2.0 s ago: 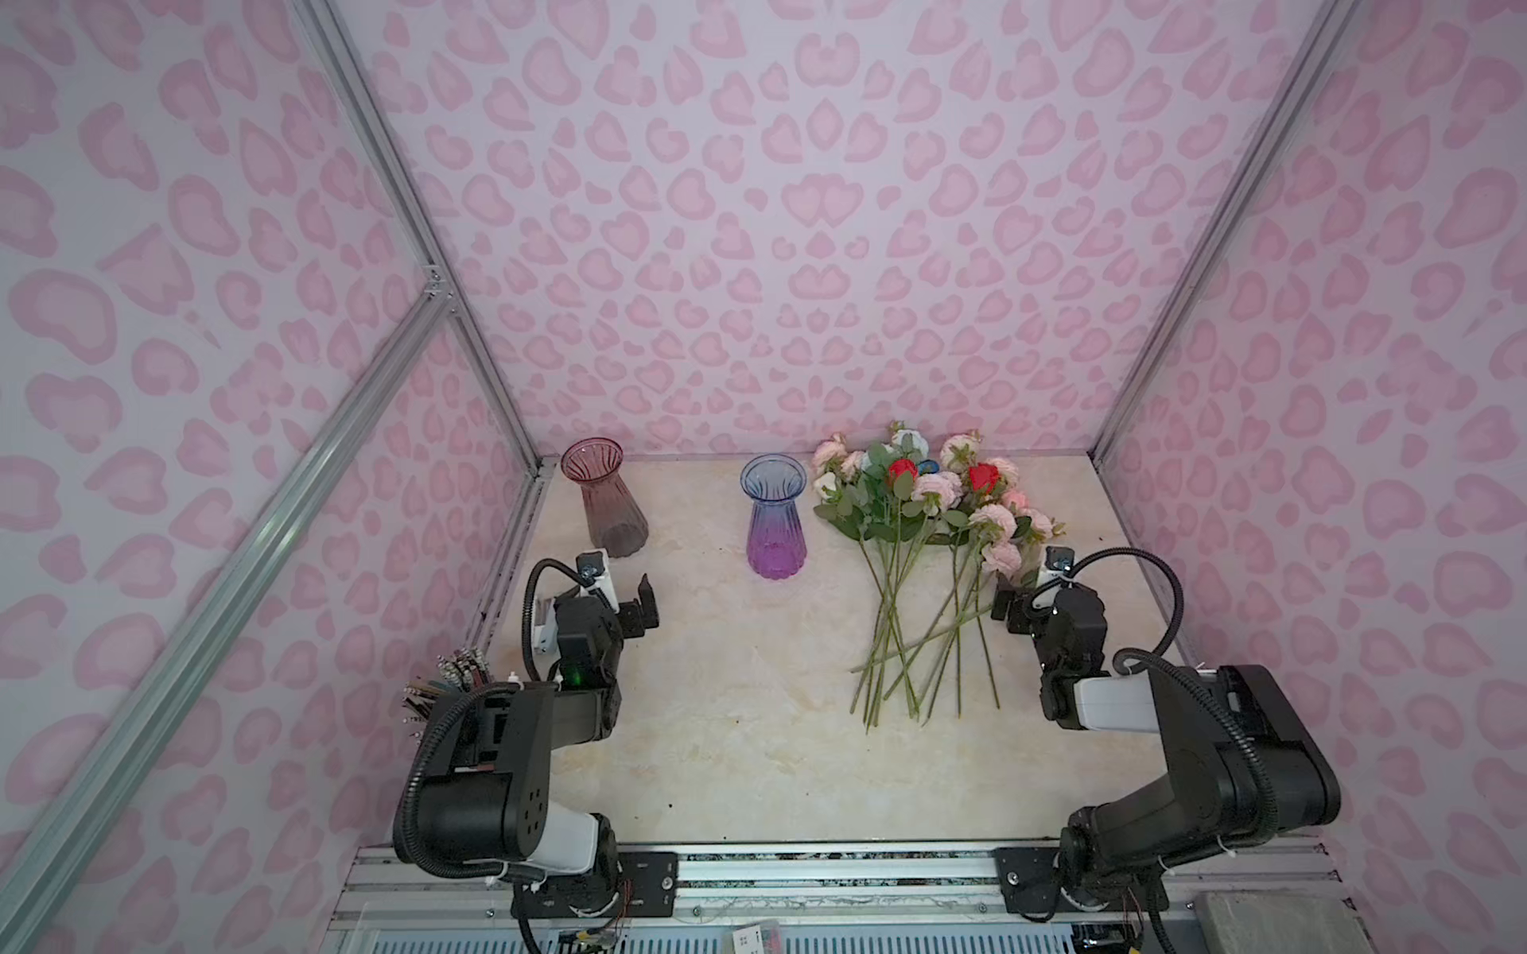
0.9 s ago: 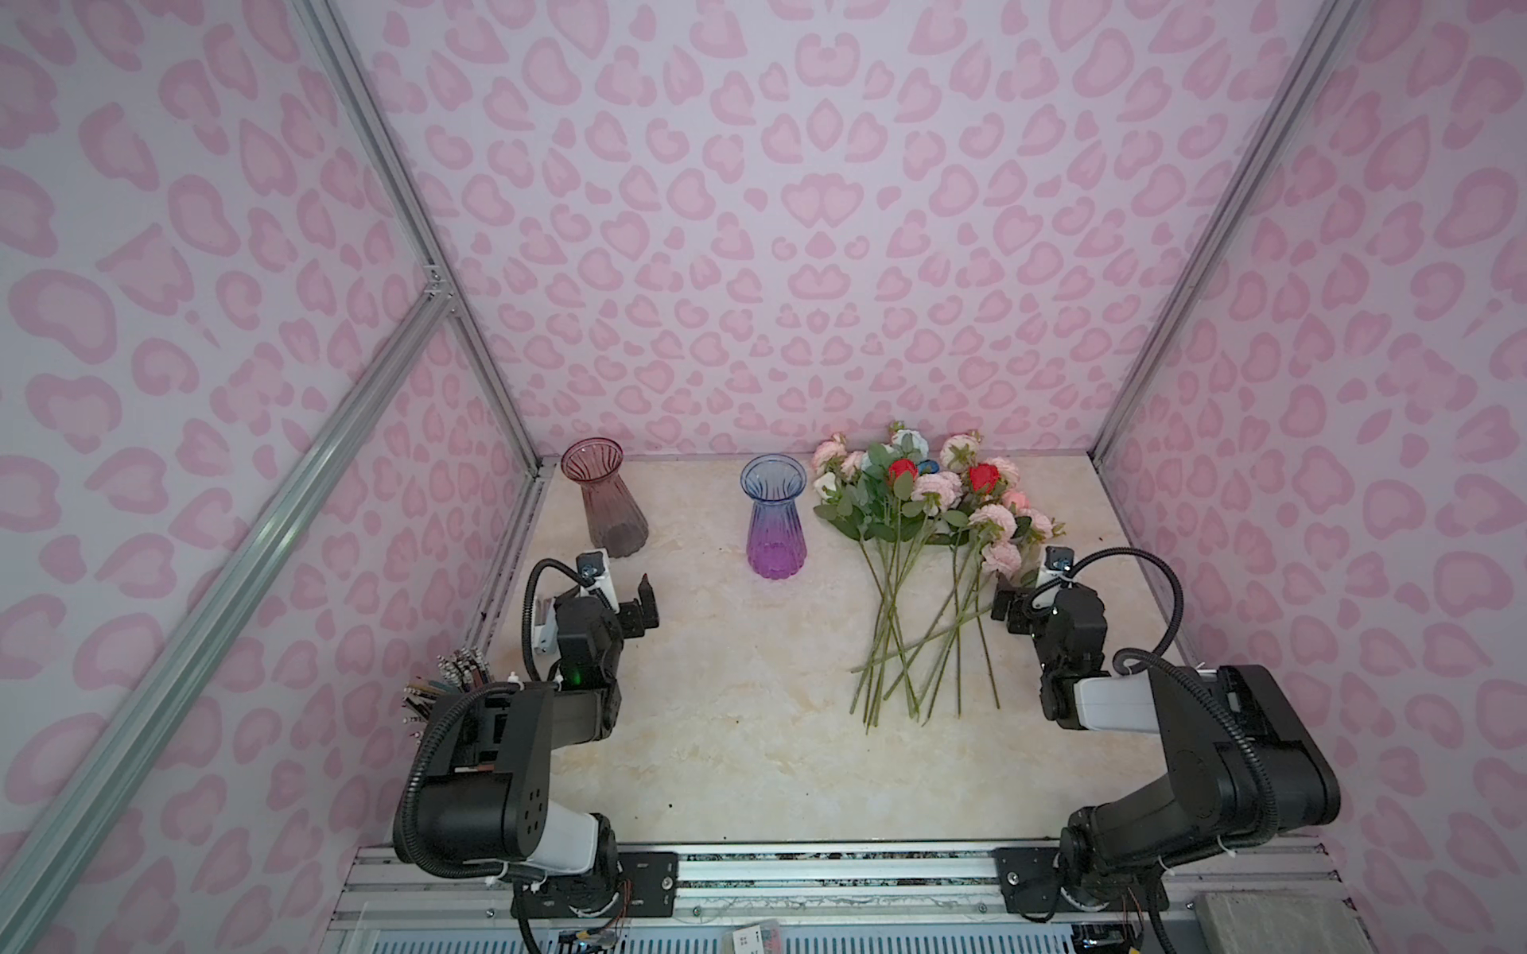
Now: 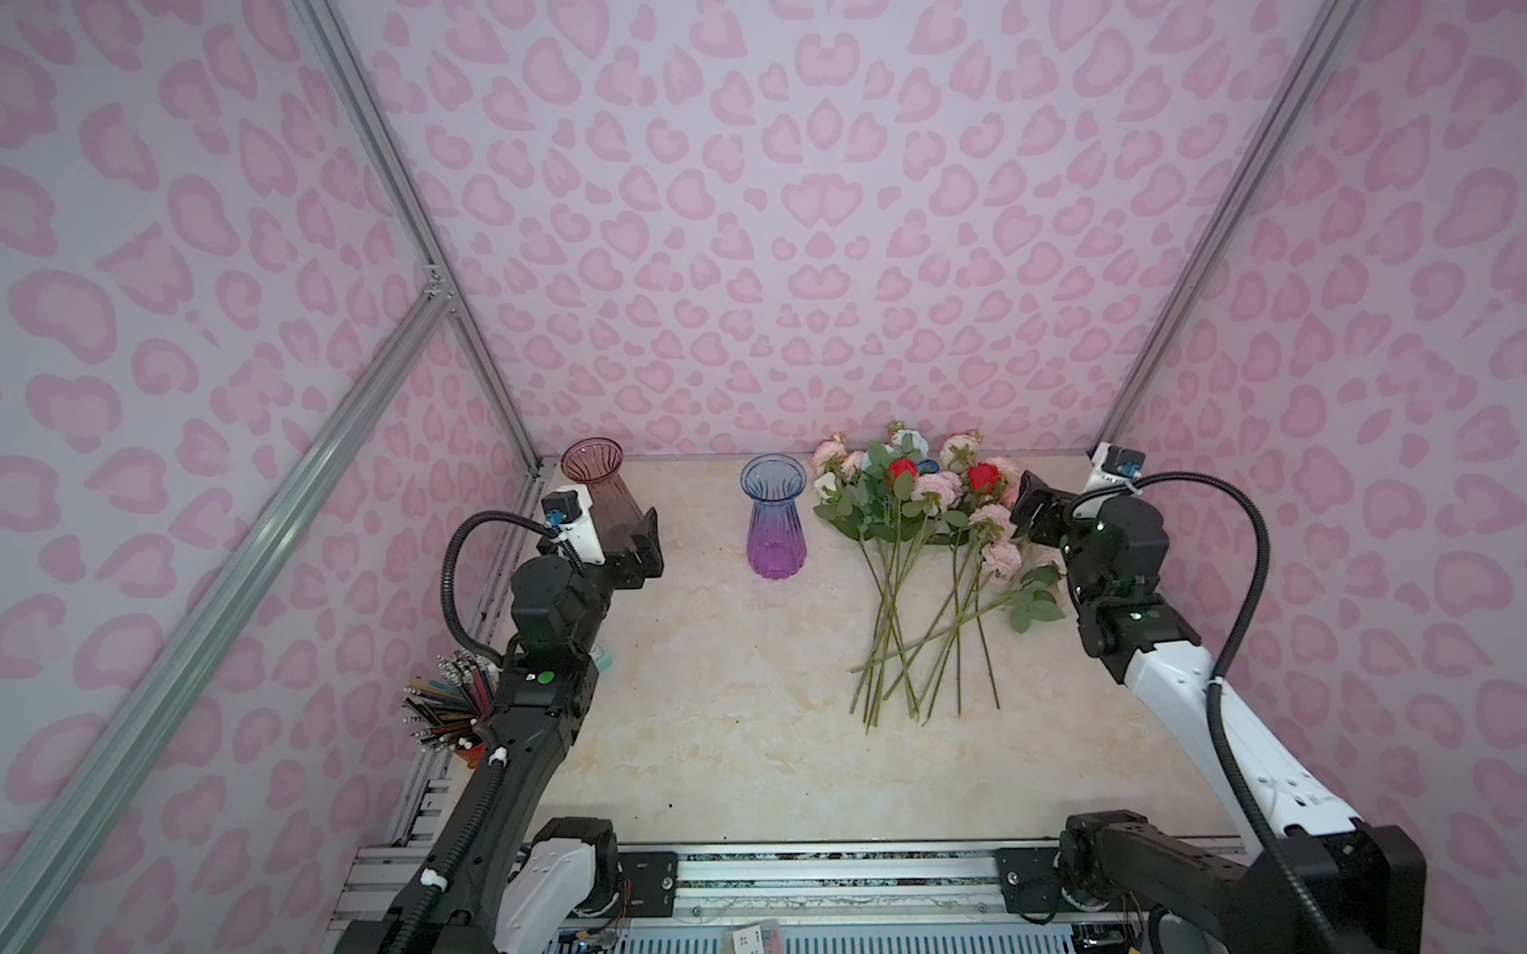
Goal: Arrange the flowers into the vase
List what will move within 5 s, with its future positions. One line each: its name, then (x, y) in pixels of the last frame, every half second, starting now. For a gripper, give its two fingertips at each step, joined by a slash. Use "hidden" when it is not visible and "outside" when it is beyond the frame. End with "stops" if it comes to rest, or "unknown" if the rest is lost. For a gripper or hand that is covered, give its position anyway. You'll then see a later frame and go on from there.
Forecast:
blue and purple glass vase: (773, 515) (773, 515) (773, 515) (773, 515) (773, 515) (773, 515) (777, 516) (775, 527) (793, 567) (809, 601) (809, 601)
robot's left gripper: (588, 514)/(652, 512) (612, 495)/(650, 469) (697, 443)/(729, 428) (722, 462)/(752, 455) (735, 478)/(756, 474) (744, 481)/(758, 479) (752, 478)/(757, 476) (749, 497)/(755, 495) (760, 552)/(765, 551) (782, 566)/(793, 565) (747, 528)/(792, 529)
robot's right gripper: (1029, 475)/(1095, 491) (1051, 512)/(1085, 544) (975, 561)/(1017, 581) (966, 578)/(1007, 592) (967, 581)/(1007, 594) (985, 576)/(1024, 589) (997, 571)/(1037, 586) (1001, 569)/(1042, 584) (992, 567)/(1031, 581) (950, 578)/(969, 582) (917, 548)/(937, 550)

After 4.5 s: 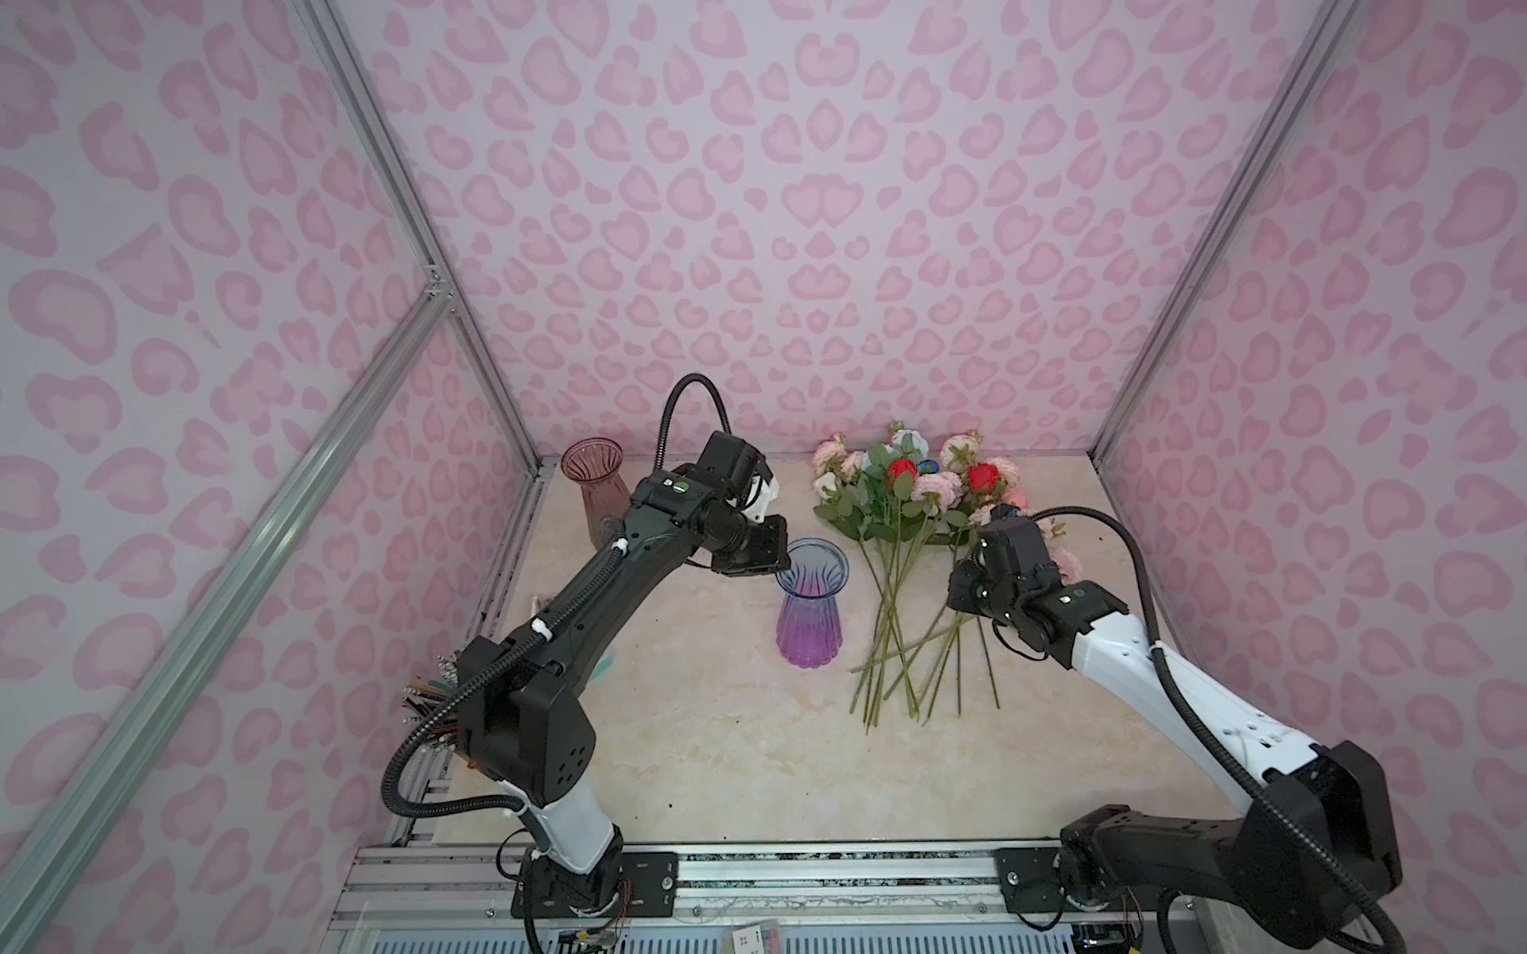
red rose: (895, 563) (895, 563) (895, 563) (902, 549) (919, 513) (956, 438) (998, 323) (870, 351) (822, 467) (819, 487) (821, 489)
robot's left gripper: (784, 566)/(791, 565) (750, 532)/(794, 532) (680, 546)/(736, 539) (683, 529)/(739, 521) (681, 529)/(736, 520) (689, 530)/(743, 523) (725, 532)/(774, 533) (722, 522)/(771, 528) (722, 523)/(772, 527) (729, 526)/(777, 530) (758, 534)/(796, 546)
robot's right gripper: (952, 578)/(971, 582) (918, 550)/(938, 552) (902, 545)/(910, 546) (894, 554)/(898, 555) (914, 529)/(915, 529) (953, 450)/(955, 451) (975, 344)/(977, 345) (861, 378)/(864, 378) (824, 484)/(830, 483) (835, 493)/(845, 491) (948, 492)/(949, 492)

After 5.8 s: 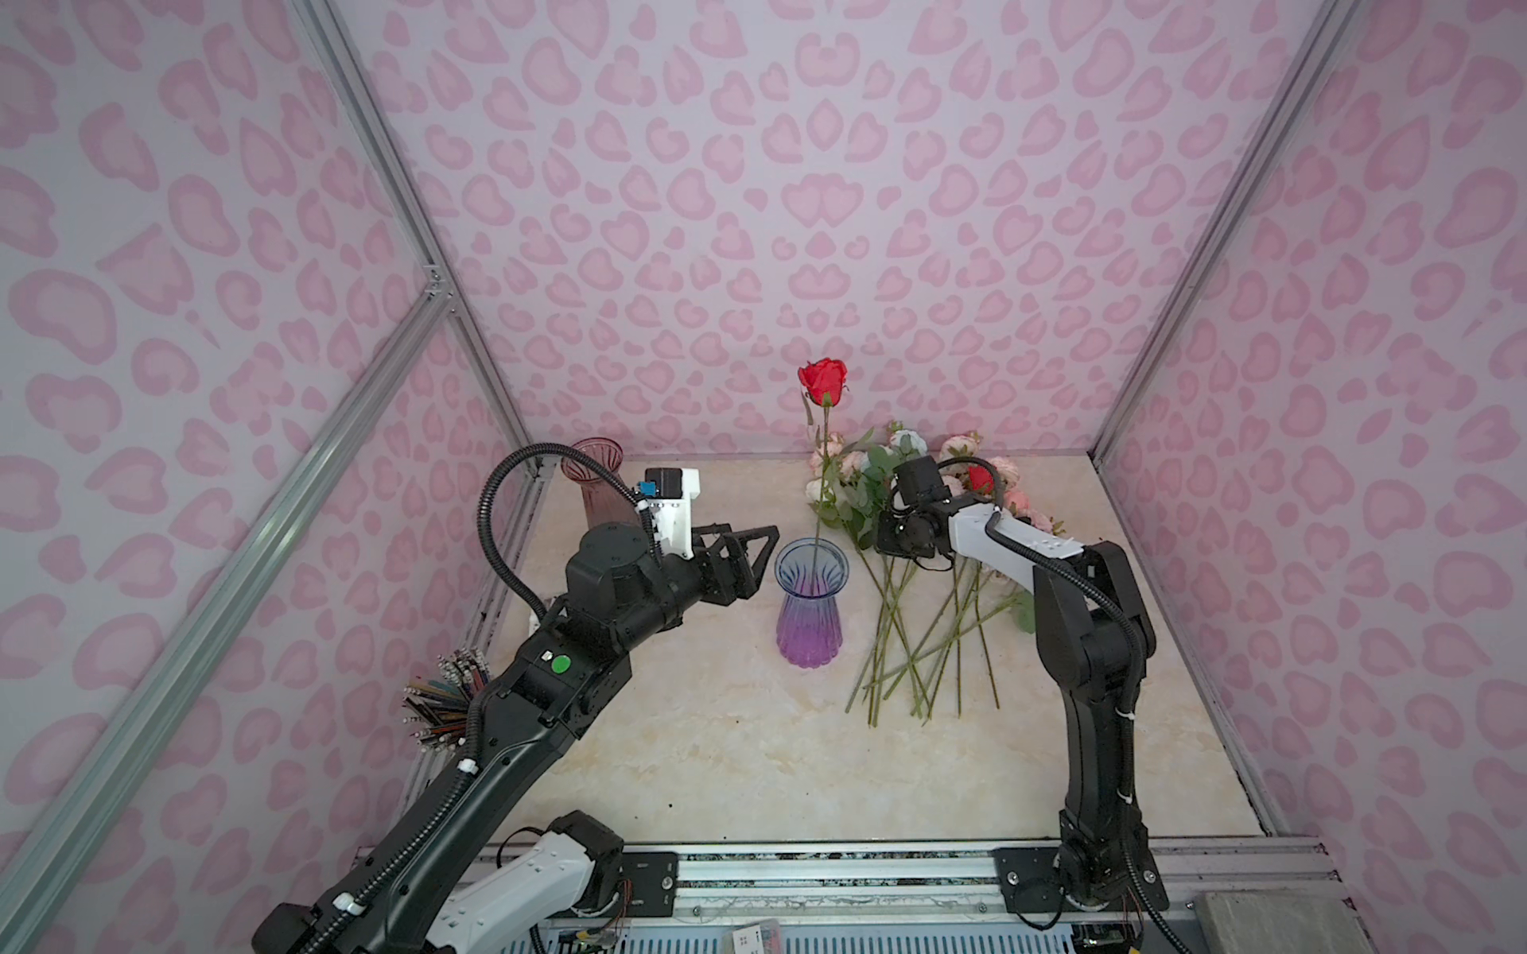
pale blue flower stem: (895, 534) (895, 535) (898, 529) (922, 486) (990, 433) (1002, 379) (954, 299) (865, 256) (791, 341) (799, 393) (814, 406)
robot's left gripper: (732, 528)/(777, 533) (732, 531)/(776, 535) (729, 530)/(774, 534) (719, 526)/(767, 532) (737, 533)/(780, 543) (703, 524)/(755, 530) (686, 522)/(739, 521) (690, 525)/(742, 525) (696, 528)/(748, 527) (709, 534)/(759, 532) (725, 542)/(774, 540)
robot's right gripper: (878, 541)/(886, 543) (887, 544)/(896, 545) (890, 542)/(892, 542) (909, 492)/(911, 493) (976, 473)/(978, 473) (979, 459)/(981, 459) (927, 384)/(930, 384) (825, 342)/(828, 341) (804, 433)/(806, 432) (804, 480)/(806, 480) (809, 488)/(815, 486)

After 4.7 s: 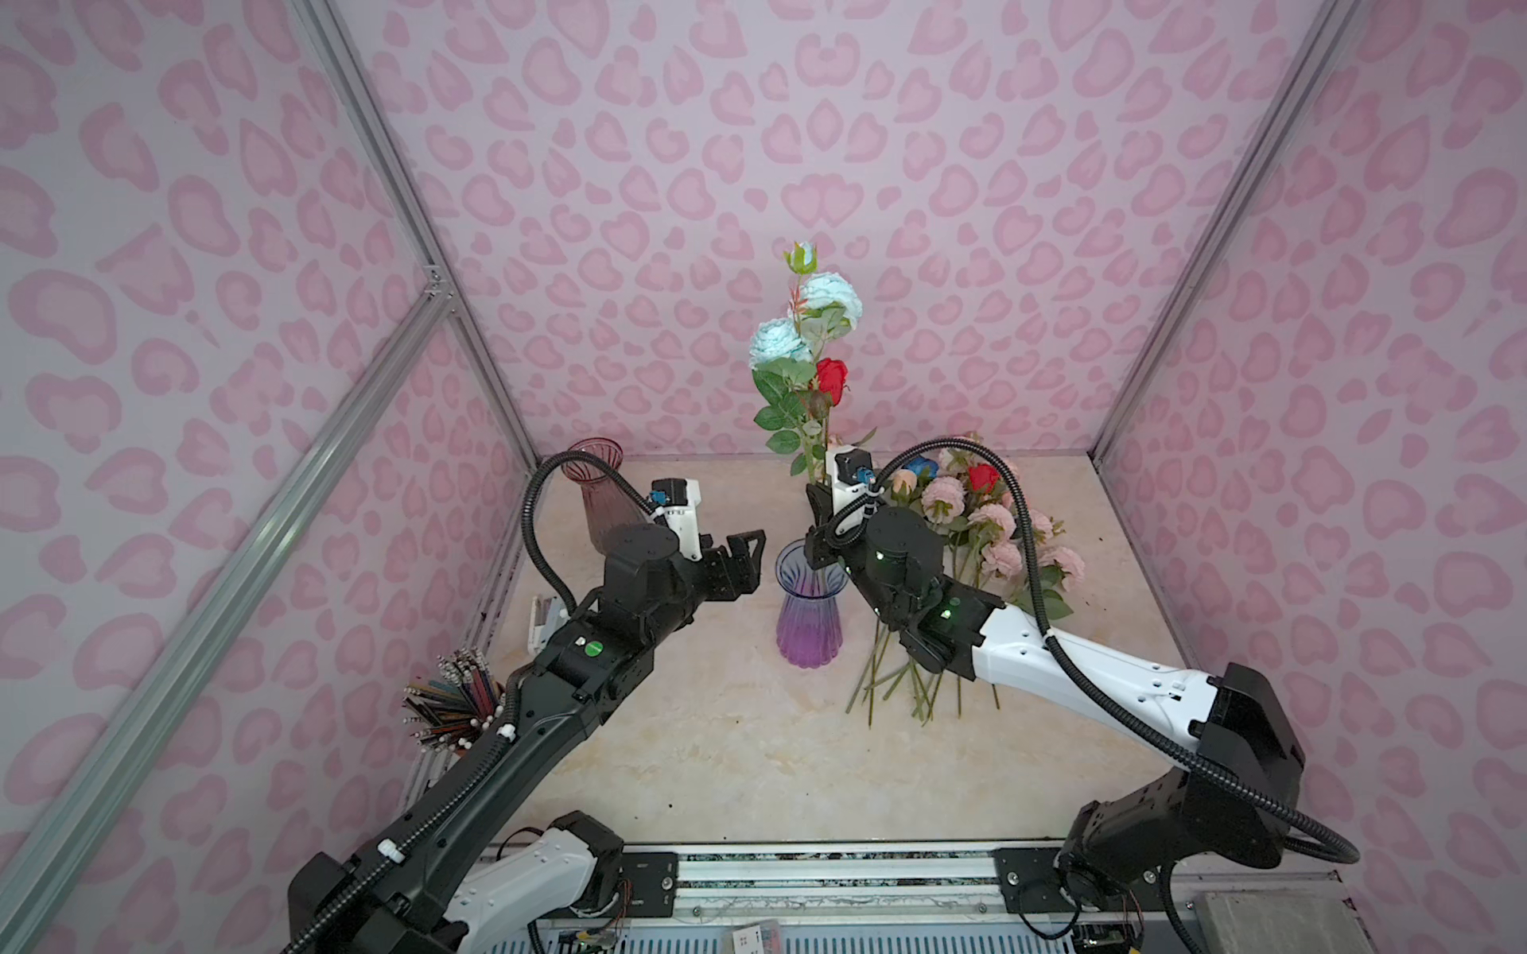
pink peony stem: (911, 570) (911, 570) (911, 570) (911, 570) (910, 569) (907, 568) (904, 568) (915, 534) (946, 509) (973, 494) (965, 491)
robot's left gripper: (713, 537)/(763, 535) (732, 545)/(779, 543) (732, 546)/(779, 544) (621, 536)/(680, 517) (651, 535)/(706, 519) (672, 536)/(723, 524) (674, 536)/(725, 524) (675, 536)/(726, 525) (728, 534)/(771, 536) (844, 585)/(874, 621) (910, 569)/(939, 601)
robot's right gripper: (809, 487)/(811, 486) (808, 489)/(817, 486) (816, 499)/(825, 496) (925, 483)/(943, 484) (915, 543)/(930, 549) (913, 566)/(917, 570) (907, 561)/(912, 565) (918, 534)/(920, 536) (948, 498)/(950, 498) (976, 505)/(977, 505) (955, 526)/(957, 525)

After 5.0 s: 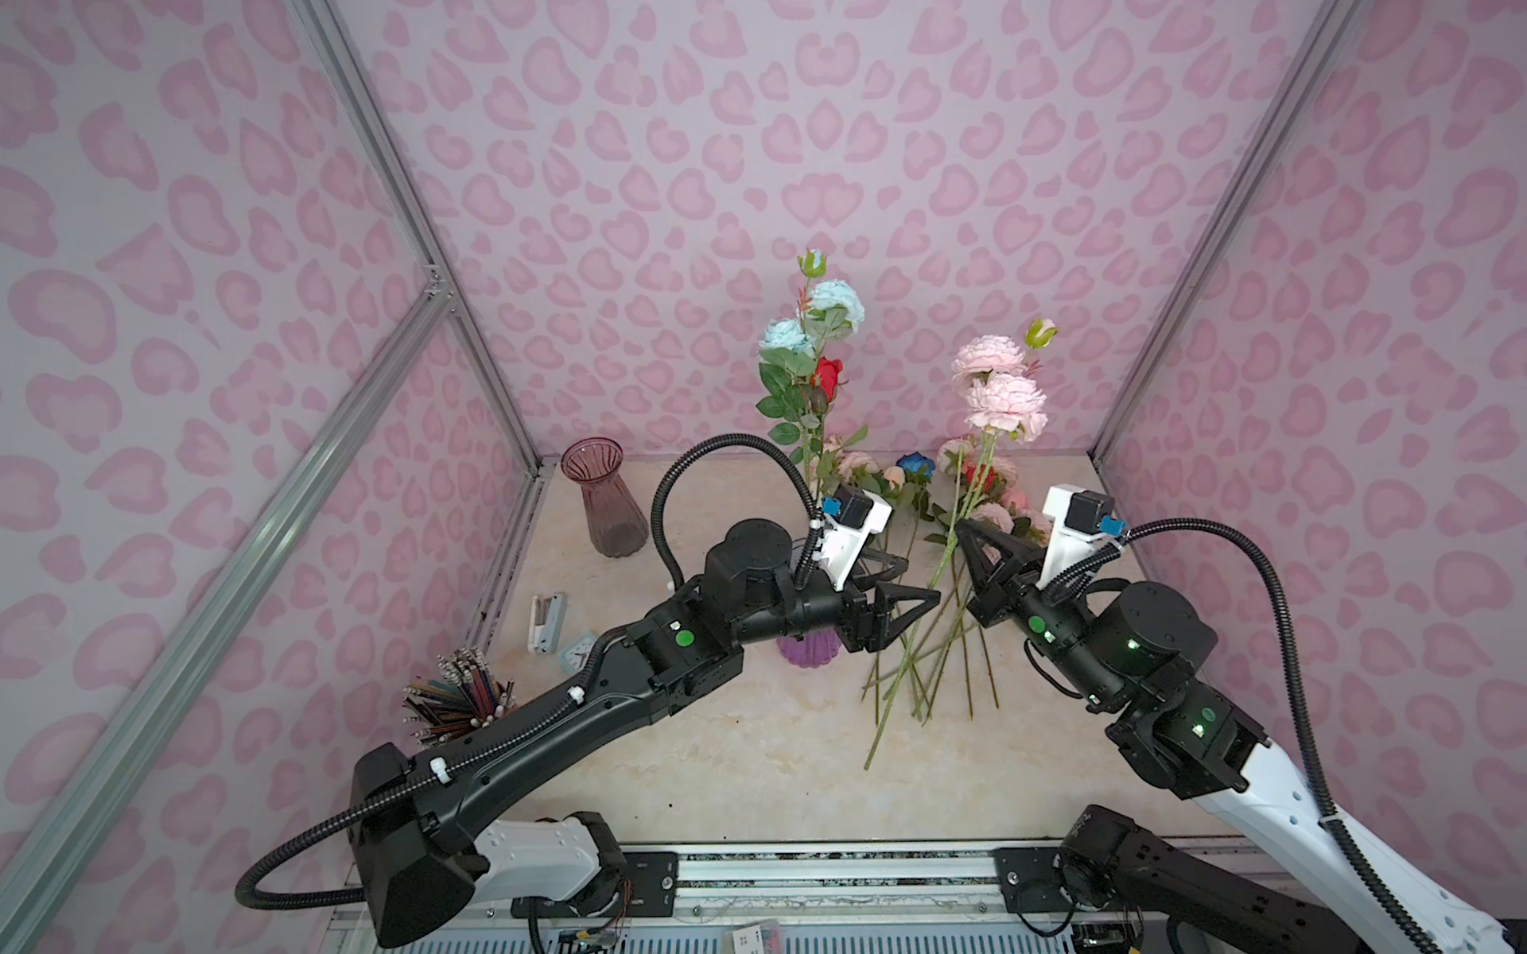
pink peony stem: (966, 491) (952, 494) (895, 436) (787, 384) (754, 338) (733, 293) (798, 359) (842, 463) (859, 465) stops
robot's left gripper: (909, 567)/(939, 600) (936, 585)/(941, 590) (890, 547)/(893, 550) (801, 512)/(805, 515) (748, 508)/(753, 510) (759, 434)/(763, 436) (824, 446)/(827, 448) (822, 499)/(835, 505) (800, 512)/(813, 516) (666, 482)/(681, 481) (652, 531)/(690, 513)
robot's right gripper: (958, 523)/(959, 523) (938, 539)/(940, 539) (952, 548)/(975, 535) (949, 547)/(978, 539) (894, 558)/(928, 548) (951, 550)/(984, 549) (973, 556)/(1005, 558) (965, 564)/(995, 565) (961, 563)/(991, 563) (951, 559)/(977, 562) (900, 571)/(910, 571)

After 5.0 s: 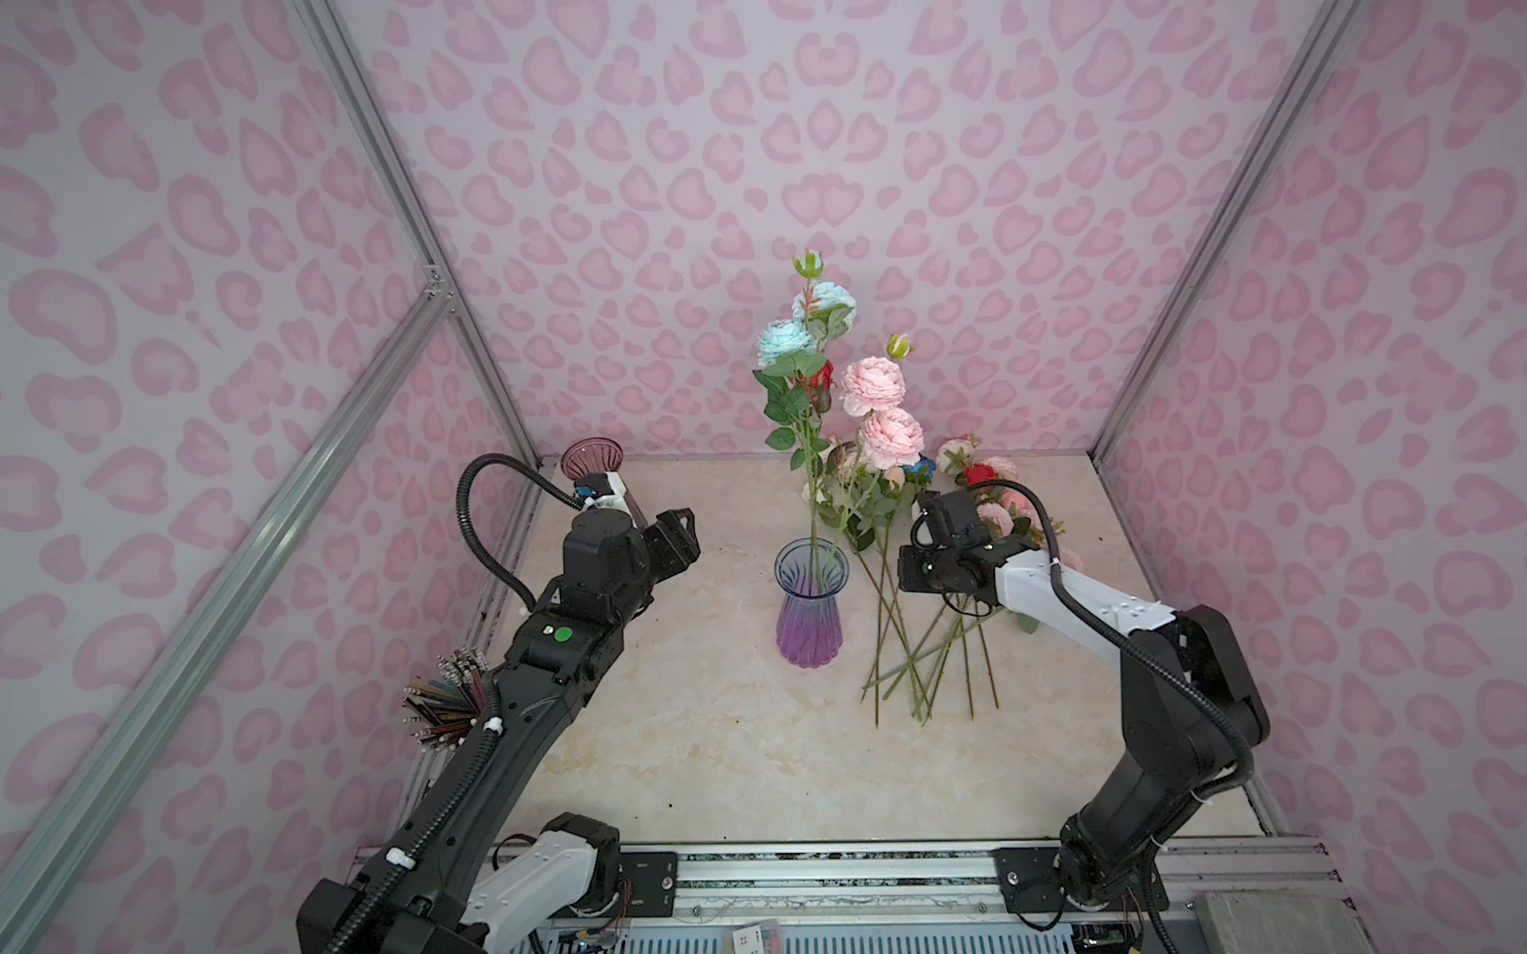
peach rose: (883, 575) (883, 575) (883, 575) (879, 575) (876, 575) (882, 575) (907, 554) (933, 529) (954, 512) (980, 539) (995, 546)
robot's left gripper: (652, 531)/(690, 513) (667, 537)/(701, 519) (673, 539)/(706, 522) (677, 541)/(709, 523) (680, 542)/(712, 525) (681, 542)/(712, 525) (683, 542)/(714, 524) (707, 526)/(736, 514) (773, 540)/(798, 553) (869, 603)/(894, 643) (958, 600)/(981, 631)
robot's right gripper: (900, 571)/(910, 571) (880, 558)/(893, 559) (879, 538)/(884, 539) (883, 533)/(886, 534) (873, 527)/(882, 530) (880, 532)/(882, 533) (898, 507)/(899, 508) (941, 487)/(943, 487) (953, 469)/(955, 470) (986, 530)/(987, 529) (1008, 538)/(1008, 538)

